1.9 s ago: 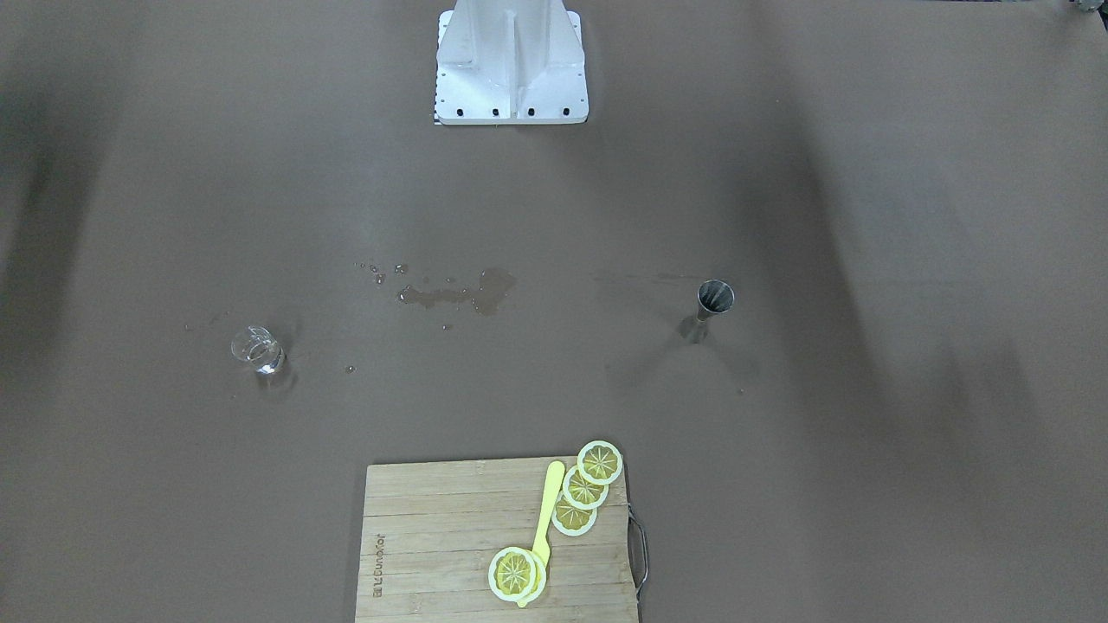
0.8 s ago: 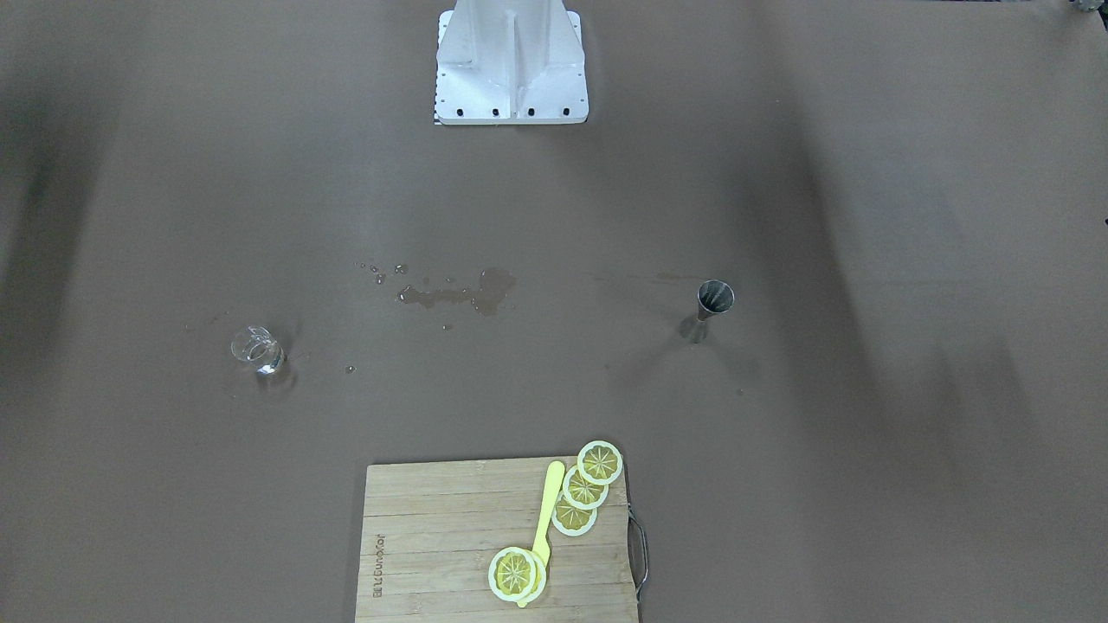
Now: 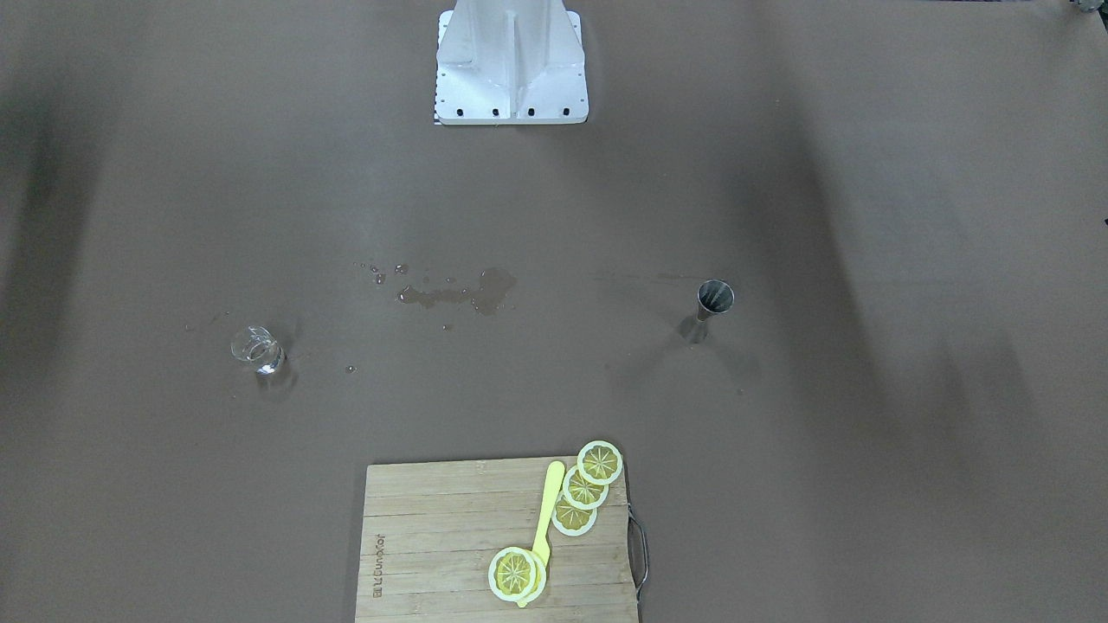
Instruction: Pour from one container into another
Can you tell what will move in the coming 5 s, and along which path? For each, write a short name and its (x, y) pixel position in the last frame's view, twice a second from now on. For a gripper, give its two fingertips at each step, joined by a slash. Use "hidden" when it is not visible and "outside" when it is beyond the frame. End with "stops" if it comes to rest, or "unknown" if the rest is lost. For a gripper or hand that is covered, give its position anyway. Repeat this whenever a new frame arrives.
robot's right gripper: outside outside outside outside (37, 199)/outside (99, 194)/(39, 247) (104, 205)/(53, 261) (118, 218)/(81, 278) (136, 248)/(112, 310) (146, 275)/(132, 338) (155, 292)/(147, 354)

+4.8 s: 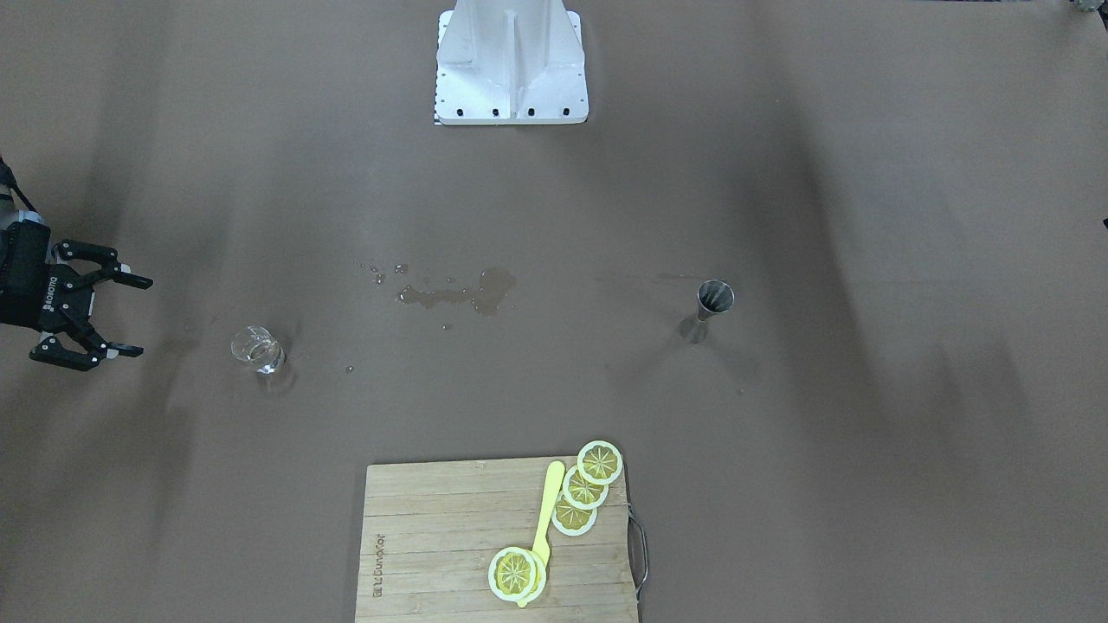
robot's left gripper: outside/(1105, 228) outside/(1105, 229) outside/(1106, 231) outside/(1106, 235) outside/(1085, 237) outside/(1076, 224) (1046, 197)/(977, 214) (923, 192)/(858, 209) (796, 192)/(733, 204) (748, 188)/(686, 199) (783, 204)/(714, 219)
robot's right gripper: (151, 287)/(142, 349) (162, 299)/(157, 359) (172, 311)/(167, 371) (183, 319)/(175, 380) (195, 324)/(183, 385) (202, 322)/(188, 384) (213, 320)/(201, 382) (243, 316)/(233, 375) (264, 315)/(254, 371) stops

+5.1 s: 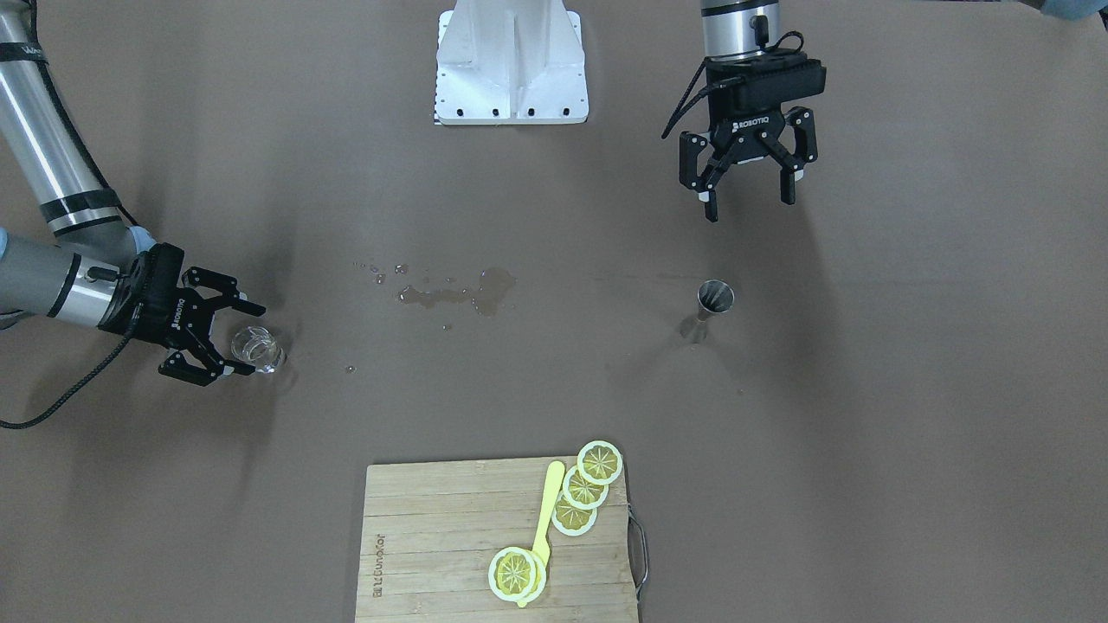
robot's left gripper: (786, 205)/(716, 221) (752, 216)/(691, 235) (725, 221)/(668, 238) (719, 232)/(665, 246) (718, 241)/(664, 254) (719, 259)/(667, 272) (732, 275)/(680, 290) (720, 288)/(668, 303) (728, 300)/(677, 317) (734, 309)/(689, 326) (730, 317)/(688, 333)
robot's right gripper: (262, 315)/(252, 369) (264, 316)/(254, 369) (268, 318)/(258, 369) (271, 322)/(261, 371) (273, 325)/(263, 371) (274, 328)/(265, 369) (275, 331)/(267, 367) stops

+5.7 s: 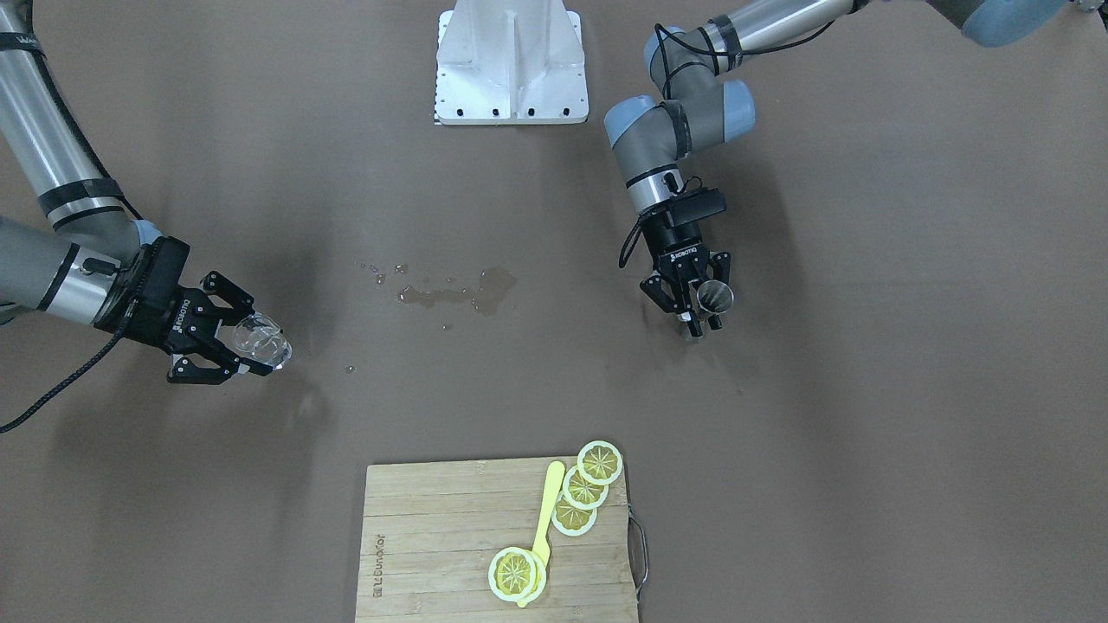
clear glass measuring cup: (261, 343) (272, 334) (283, 325) (289, 316) (295, 308) (306, 289) (319, 262) (331, 245) (342, 245) (353, 243) (364, 239)
steel jigger: (708, 308) (711, 312) (708, 316) (636, 303) (565, 289) (520, 273) (495, 255) (475, 236) (465, 214) (459, 199) (459, 192)
robot's left gripper: (718, 329)/(697, 337) (722, 334)/(709, 338) (718, 341)/(703, 345) (632, 329)/(617, 328) (561, 311)/(547, 306) (521, 302)/(508, 295) (497, 284)/(486, 274) (465, 259)/(456, 249) (451, 234)/(443, 223) (448, 225)/(441, 213) (450, 219)/(443, 208)
robot's right gripper: (279, 337)/(270, 370) (288, 330)/(278, 363) (301, 321)/(290, 356) (301, 320)/(286, 355) (307, 315)/(289, 349) (326, 289)/(308, 321) (326, 262)/(312, 293) (339, 246)/(326, 276) (347, 248)/(335, 277) (350, 252)/(338, 278) (360, 245)/(350, 271)

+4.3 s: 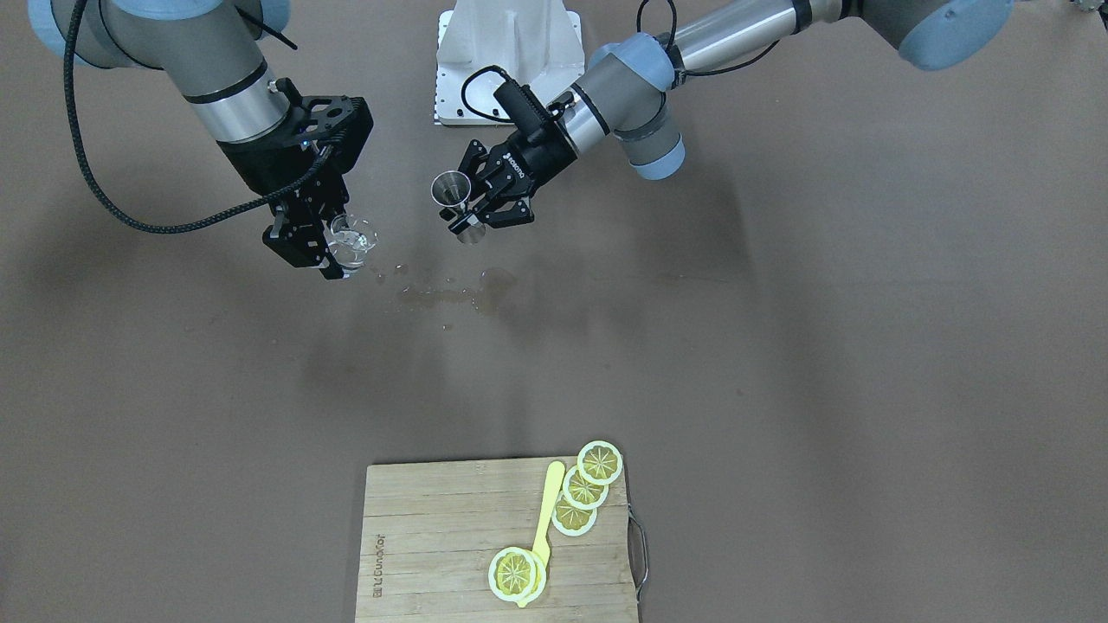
clear glass measuring cup: (348, 244) (359, 241) (368, 224) (375, 196) (382, 182) (387, 174) (392, 166) (397, 159) (396, 166) (393, 175) (390, 182)
robot's right gripper: (349, 249)/(337, 278) (354, 252)/(343, 277) (368, 234)/(357, 259) (374, 205)/(364, 231) (376, 188)/(368, 215) (382, 184)/(375, 211) (388, 175)/(382, 202) (391, 164)/(386, 193) (385, 167)/(383, 197) (387, 182)/(384, 211) (377, 188)/(372, 218)

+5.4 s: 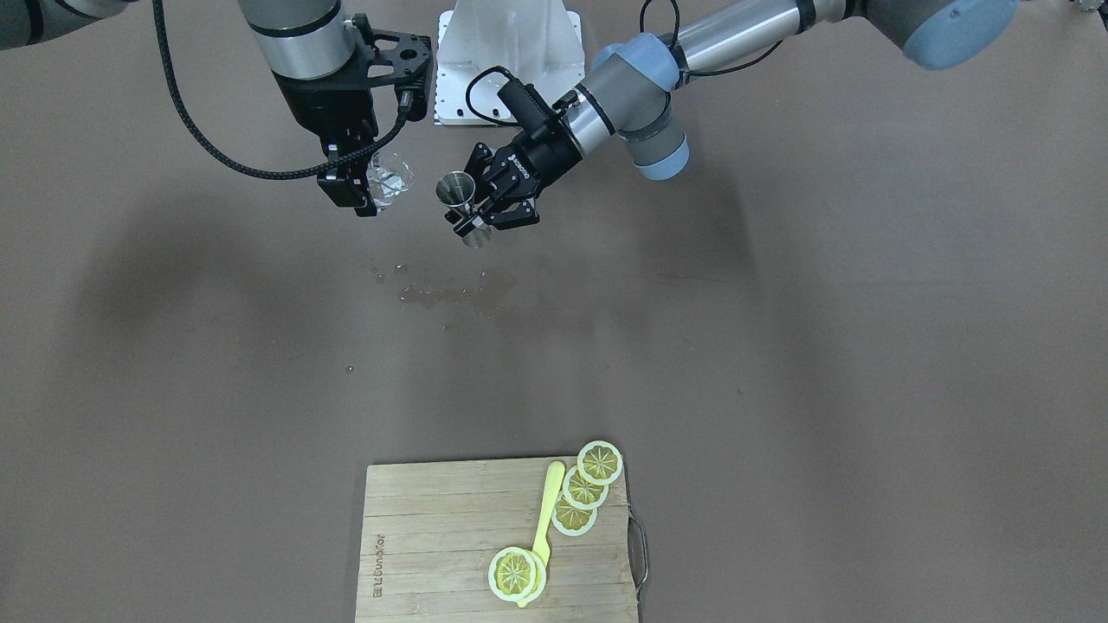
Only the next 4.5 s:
clear glass measuring cup: (386, 182) (392, 177) (396, 175) (399, 175) (402, 174) (405, 171) (407, 168) (409, 168) (409, 174) (410, 180)
robot's right gripper: (374, 184)/(368, 215) (381, 177)/(375, 207) (377, 174)/(371, 205) (383, 175)/(377, 205) (386, 173)/(381, 204) (383, 168)/(377, 200) (387, 166)/(384, 196) (386, 170)/(385, 200) (389, 180)/(387, 211) (392, 183)/(390, 214)

